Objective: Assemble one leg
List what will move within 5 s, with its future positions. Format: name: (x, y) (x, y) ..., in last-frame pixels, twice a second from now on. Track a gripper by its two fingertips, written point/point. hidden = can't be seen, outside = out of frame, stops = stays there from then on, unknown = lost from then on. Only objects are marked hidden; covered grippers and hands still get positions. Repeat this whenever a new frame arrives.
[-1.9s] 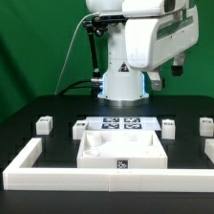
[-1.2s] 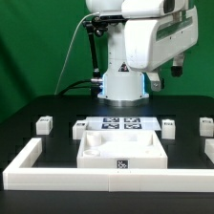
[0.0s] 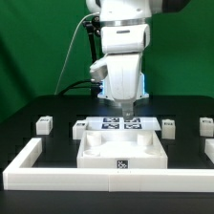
white square tabletop: (121, 150) (121, 150) (121, 150) (121, 150) (122, 150) (126, 152) (130, 152) (148, 153) (169, 155) (173, 156) (173, 156)
gripper: (124, 120)/(125, 110) (115, 124)/(110, 115) (111, 129)/(108, 120) (115, 146)/(111, 133) (114, 144)/(111, 136) (112, 140)/(112, 139) (113, 140)/(113, 139) (142, 141)/(142, 140) (160, 144)/(160, 143) (160, 146)/(159, 143) (161, 150)/(157, 139)

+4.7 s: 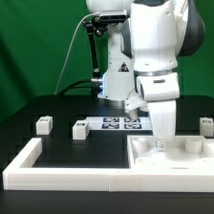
gripper: (160, 147)/(159, 142) (161, 151)/(157, 139) (161, 143)/(159, 132) (170, 116)/(170, 109) (164, 117)/(174, 110) (160, 119)/(184, 113) (176, 115)/(205, 112) (185, 116)/(212, 115) (187, 115)/outside (186, 114)/outside (192, 114)/outside

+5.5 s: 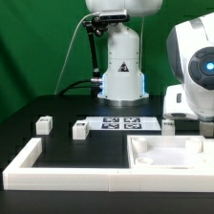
white table leg: (207, 127) (206, 127) (204, 127) (204, 123) (204, 103) (201, 108) (202, 108) (203, 103) (203, 100) (204, 104) (207, 109)
gripper: (193, 122)/outside (192, 124)/outside (198, 124)/(211, 124) (198, 123)/(210, 123) (198, 101)/(211, 100) (194, 108)/(206, 107) (195, 104)/(209, 102) (193, 103)/(207, 101) (194, 94)/(209, 91) (195, 100)/(210, 97) (199, 103)/outside

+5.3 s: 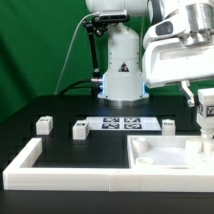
white table leg: (209, 112) (210, 127) (208, 139) (208, 143) (211, 144) (210, 144) (210, 144) (210, 144) (210, 144) (207, 144) (210, 144)
gripper: (198, 106)/(212, 103) (205, 119)/outside (194, 132)/(210, 130) (200, 137)/outside (199, 137)/outside (190, 138)/outside (190, 134)/outside (196, 139)/outside (188, 141)/outside (197, 139)/outside (199, 137)/outside

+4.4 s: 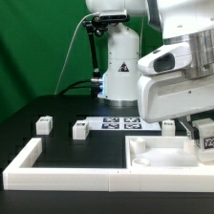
white table leg: (207, 144) (210, 144) (209, 144) (208, 144) (208, 144) (208, 144) (208, 144) (211, 144) (208, 144) (209, 145) (210, 145)
gripper: (194, 139)/outside (199, 138)/outside (198, 137)/outside (201, 136)/(211, 138) (196, 135)/outside (190, 138)/outside (193, 140)/outside (204, 138)/outside (199, 139)/outside (201, 138)/(212, 139) (202, 137)/(212, 139)

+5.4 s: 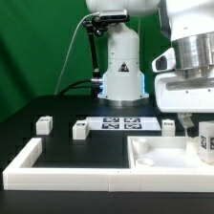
gripper: (195, 138)/outside (196, 137)/outside (190, 138)/outside (201, 138)/outside (201, 137)/outside (202, 137)/(212, 140) (204, 136)/(211, 140) (199, 133)/outside (194, 137)/outside (189, 139)/outside (200, 138)/outside

